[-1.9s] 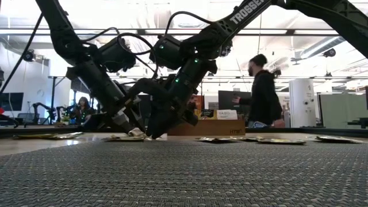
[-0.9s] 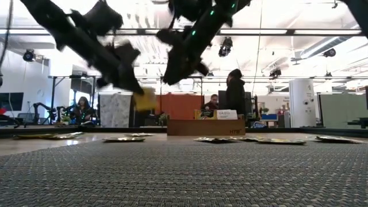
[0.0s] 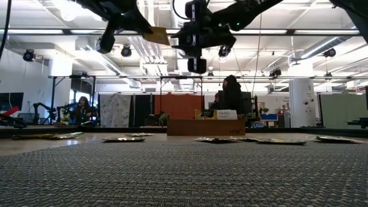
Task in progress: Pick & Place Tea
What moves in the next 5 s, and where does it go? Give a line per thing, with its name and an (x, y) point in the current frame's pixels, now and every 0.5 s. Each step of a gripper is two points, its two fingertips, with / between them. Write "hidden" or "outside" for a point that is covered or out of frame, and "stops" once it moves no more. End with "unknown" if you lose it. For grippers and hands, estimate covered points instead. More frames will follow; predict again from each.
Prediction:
yellow-orange tea packet: (156, 36) (164, 32) (174, 19) (176, 18) (172, 27) (166, 39) (170, 30) (177, 16) (178, 15) (179, 17) (181, 32)
robot's left gripper: (153, 32)/(153, 32) (159, 28)/(159, 28) (169, 16)/(169, 16) (171, 15)/(171, 16) (170, 18)/(169, 23) (140, 27)/(144, 28) (147, 38)/(150, 33) (160, 20)/(161, 14) (168, 14)/(168, 8) (175, 12)/(175, 10) (175, 18)/(175, 18)
robot's right gripper: (172, 36)/(172, 43) (172, 22)/(172, 37) (173, 16)/(173, 35) (174, 12)/(174, 25) (172, 22)/(172, 22) (165, 42)/(165, 42) (169, 28)/(169, 28) (180, 8)/(180, 8) (179, 9)/(179, 10) (180, 14)/(180, 14) (180, 22)/(181, 24)

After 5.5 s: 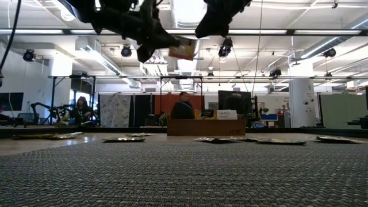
yellow-orange tea packet: (182, 48) (194, 52) (197, 53) (200, 60) (206, 76) (207, 89) (208, 103) (208, 114) (206, 119) stops
robot's left gripper: (179, 44)/(179, 44) (192, 49)/(192, 48) (193, 49)/(193, 48) (191, 53)/(192, 51) (178, 70)/(181, 65) (159, 64)/(163, 59) (154, 65)/(157, 59) stops
robot's right gripper: (195, 32)/(196, 36) (195, 40)/(195, 43) (197, 46)/(197, 48) (200, 52)/(200, 52) (206, 74)/(206, 74) (203, 95)/(203, 95) (208, 105)/(208, 105) (206, 108)/(206, 108) (208, 111)/(208, 111) (205, 107)/(205, 107) (200, 80)/(201, 80)

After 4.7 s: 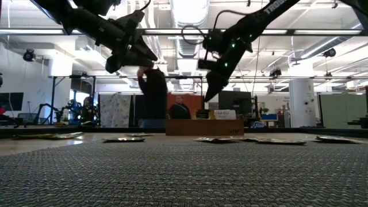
robot's right gripper: (204, 102)/(205, 102) (194, 69)/(195, 70) (185, 57)/(186, 58) (182, 54)/(183, 56) (185, 61)/(186, 62) (211, 83)/(213, 84) (214, 85)/(215, 87) (223, 82)/(224, 83) (247, 80)/(247, 81) (221, 72)/(222, 74) (238, 88)/(239, 89)

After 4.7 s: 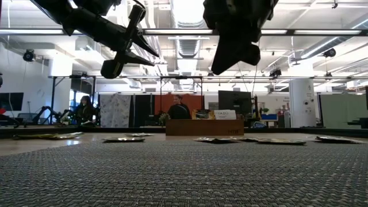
yellow-green tea packet: (338, 139) (338, 139) (338, 139) (329, 138) (302, 138) (272, 137) (274, 136) (271, 136) (257, 136) (243, 136) (232, 136)
robot's right gripper: (215, 72)/(216, 74) (277, 103)/(278, 103) (333, 132)/(335, 131) (342, 141)/(344, 140) (297, 140)/(299, 139) (251, 133)/(253, 133) (248, 119)/(250, 119) (277, 128)/(279, 128) (275, 138)/(277, 138) (244, 135)/(247, 135) (222, 118)/(224, 119)

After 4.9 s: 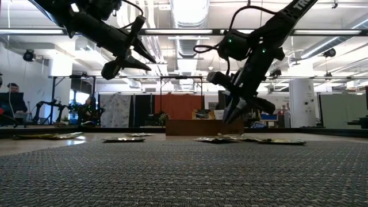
robot's left gripper: (152, 69)/(156, 62) (150, 68)/(154, 63) (155, 70)/(159, 64) (185, 104)/(189, 98) (196, 113)/(201, 107) (192, 114)/(197, 109) (210, 129)/(216, 124) (208, 134)/(217, 126) (212, 136)/(221, 130) (214, 136)/(223, 129) (212, 138)/(221, 132)
robot's right gripper: (224, 123)/(225, 124) (222, 103)/(223, 104) (250, 115)/(252, 116) (249, 132)/(250, 132) (240, 121)/(241, 122) (240, 122)/(243, 123) (245, 135)/(247, 136) (244, 124)/(245, 125) (244, 137)/(246, 138) stops

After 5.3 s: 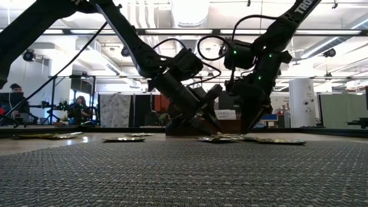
yellow-green tea packet: (226, 136) (225, 135) (224, 135) (218, 119) (197, 93) (178, 101) (180, 108) (178, 113) (178, 118) stops
robot's left gripper: (213, 139)/(221, 133) (214, 144)/(222, 138) (216, 142)/(221, 138) (213, 104)/(214, 104) (195, 84)/(195, 84) (174, 96)/(174, 96) (179, 100)/(179, 100) (176, 109)/(176, 109) (178, 110)/(178, 110) (176, 104)/(176, 106) (168, 86)/(169, 85)
robot's right gripper: (242, 134)/(244, 134) (241, 139)/(242, 139) (237, 138)/(239, 138) (234, 97)/(236, 98) (242, 82)/(244, 83) (243, 84)/(245, 85) (243, 84)/(245, 85) (244, 85)/(246, 86) (247, 90)/(249, 91) stops

